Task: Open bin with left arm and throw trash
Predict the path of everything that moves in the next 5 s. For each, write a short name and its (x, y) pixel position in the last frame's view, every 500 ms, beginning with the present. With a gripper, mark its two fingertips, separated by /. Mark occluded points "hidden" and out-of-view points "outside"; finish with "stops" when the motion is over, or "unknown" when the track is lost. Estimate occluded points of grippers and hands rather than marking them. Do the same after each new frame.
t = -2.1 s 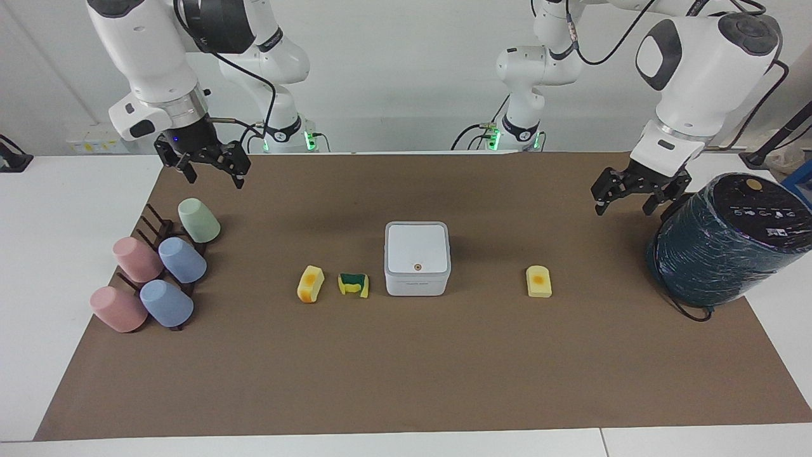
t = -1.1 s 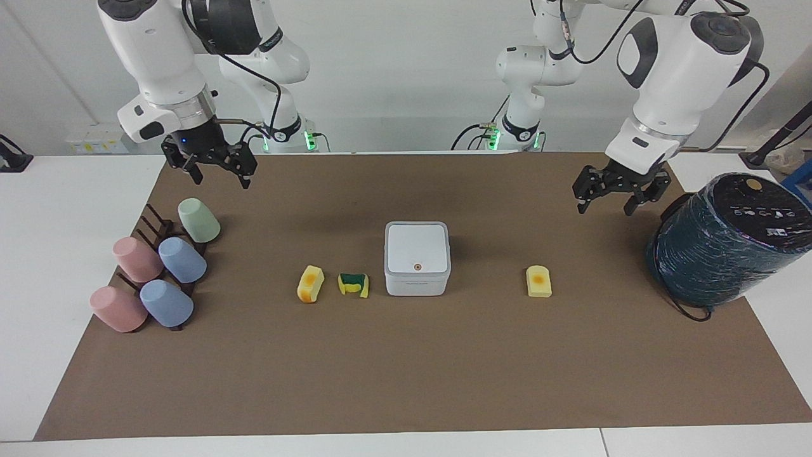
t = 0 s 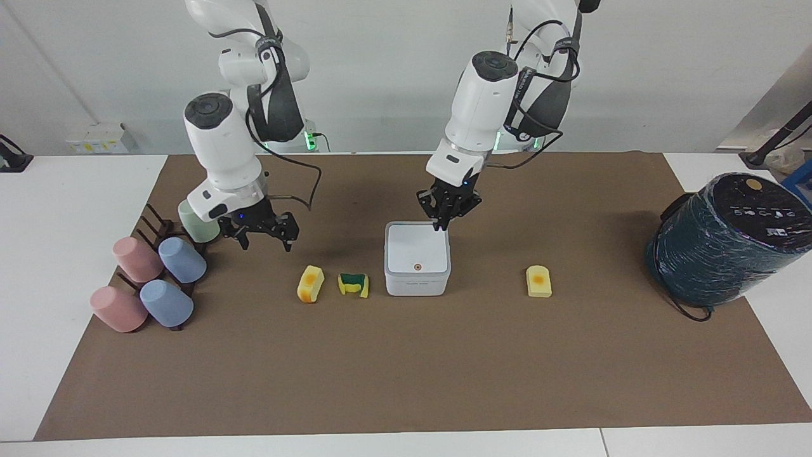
yellow-orange sponge piece: (310, 283) (310, 283) (310, 284) (308, 284) (323, 278) (367, 265) (397, 256) (411, 255) (423, 254) stops
pale yellow sponge piece: (539, 281) (539, 281) (539, 281) (539, 281) (539, 281) (539, 281) (538, 283) (525, 278) (503, 267) (451, 251) (417, 245)
robot's left gripper: (435, 230)/(441, 229) (421, 255)/(428, 255) (411, 257)/(417, 256) (469, 248)/(477, 246) (542, 276)/(556, 275) (535, 286)/(570, 290) (522, 289)/(547, 292) (538, 291)/(542, 292) (523, 275)/(527, 275) (443, 249)/(446, 249) (409, 243)/(422, 243)
robot's right gripper: (248, 248)/(287, 249) (270, 285)/(305, 289) (300, 289)/(333, 292) (310, 291)/(316, 292) (323, 284)/(326, 285) (374, 269)/(377, 270) (400, 259)/(403, 259) (394, 253)/(421, 257) (361, 263)/(398, 268) (318, 279)/(354, 285) (322, 278)/(354, 284)

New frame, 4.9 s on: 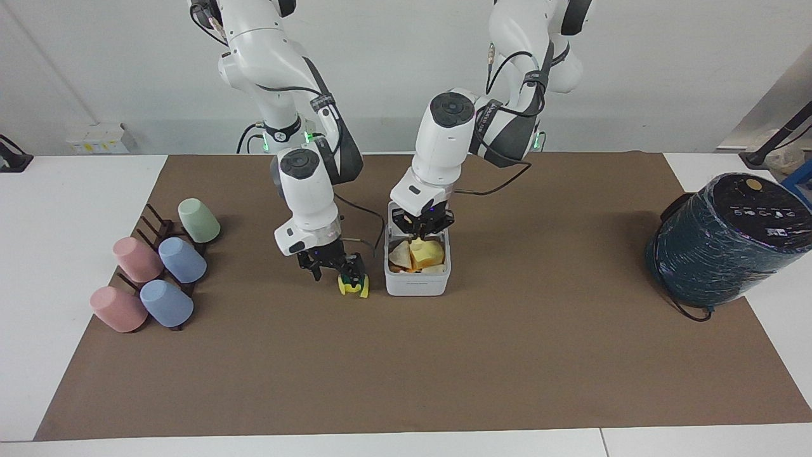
green and yellow sponge piece: (354, 284) (355, 283) (351, 289) (362, 282) (399, 263) stops
pale yellow sponge piece: (419, 245) (414, 245) (431, 262) stops
robot's left gripper: (414, 242)/(419, 242) (407, 244)/(442, 242) (434, 236)/(474, 232) (537, 228)/(578, 223) (615, 194)/(661, 191) (606, 192)/(652, 191) (600, 207)/(645, 205) stops
robot's right gripper: (320, 280)/(354, 286) (336, 277)/(360, 280) (349, 286)/(350, 286) (359, 279)/(361, 279) (398, 259)/(400, 259) (402, 243)/(419, 246) (376, 236)/(411, 243) (279, 217)/(318, 225) (225, 189)/(267, 197) (222, 172)/(264, 179) (211, 175)/(255, 178)

